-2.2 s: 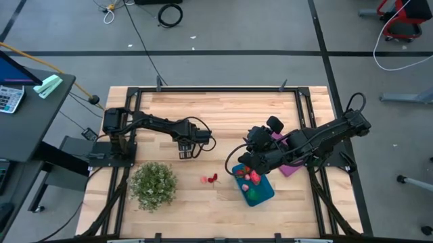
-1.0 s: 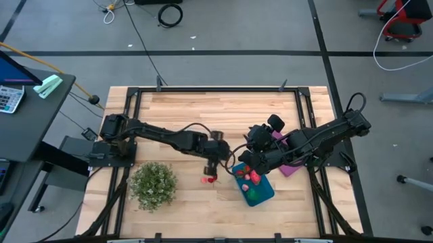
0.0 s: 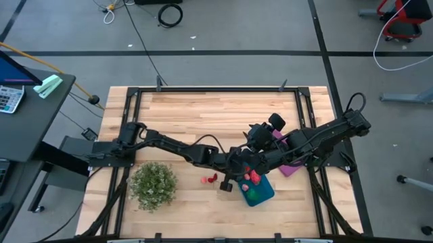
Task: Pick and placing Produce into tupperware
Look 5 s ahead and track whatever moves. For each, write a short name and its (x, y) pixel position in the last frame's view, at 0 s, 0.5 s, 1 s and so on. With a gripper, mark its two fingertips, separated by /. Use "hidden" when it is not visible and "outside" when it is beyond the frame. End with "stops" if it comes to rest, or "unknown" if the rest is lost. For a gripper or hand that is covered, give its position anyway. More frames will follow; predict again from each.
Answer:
robot's left gripper: (244, 174)/(244, 176) (245, 168)/(243, 176) (213, 130)/(212, 136) (164, 93)/(167, 98) (151, 86)/(154, 89) stops
robot's right gripper: (244, 132)/(250, 125) (244, 134)/(249, 127) (246, 141)/(250, 134) (219, 169)/(220, 162) (214, 180)/(214, 173) (213, 183)/(212, 176) (214, 180)/(213, 173) (211, 174)/(210, 168) (213, 173)/(212, 166) (212, 173)/(212, 167) (211, 169)/(211, 165)

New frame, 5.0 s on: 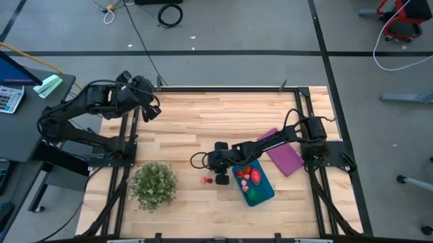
robot's right gripper: (211, 169)/(211, 165) (220, 168)/(220, 168) (246, 172)/(246, 172) (246, 180)/(246, 177) (239, 175)/(241, 168) (215, 180)/(215, 172) (208, 188)/(207, 179) (210, 186)/(209, 177) (210, 185)/(209, 177) (216, 177)/(216, 176) (237, 166)/(238, 164)

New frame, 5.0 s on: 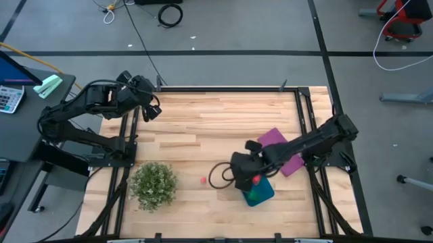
small coral pink fruit: (204, 180) (204, 180) (204, 180) (204, 180) hidden hidden hidden hidden hidden hidden (252, 186)
robot's left gripper: (153, 88)/(154, 89) (153, 88)/(154, 89) (153, 88)/(154, 89) (153, 88)/(154, 89) (153, 88)/(154, 89) (153, 88)/(154, 89) (153, 88)/(154, 89) (153, 88)/(154, 89) (153, 88)/(154, 89) (148, 87)/(149, 88) (117, 96)/(117, 96)
robot's right gripper: (237, 166)/(238, 164) (244, 182)/(245, 177) (225, 174)/(226, 164) (208, 180)/(205, 172) (204, 185)/(200, 177) (203, 182)/(201, 176) (210, 172)/(210, 168) (247, 174)/(249, 170) (253, 179)/(256, 170) (255, 167)/(258, 156) (272, 147)/(272, 135)

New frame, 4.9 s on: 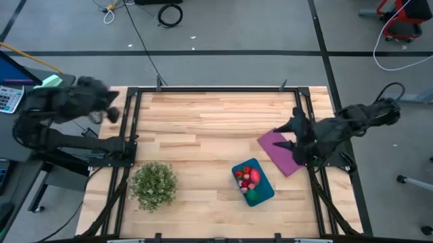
robot's left gripper: (122, 92)/(122, 92) (127, 108)/(127, 108) (157, 116)/(157, 117) (162, 118)/(162, 119) (164, 120)/(164, 120) (170, 127)/(170, 127) stops
robot's right gripper: (271, 144)/(272, 133) (280, 159)/(275, 148) (279, 167)/(272, 157) (285, 159)/(279, 148) (276, 156)/(271, 147) (271, 154)/(268, 145) stops

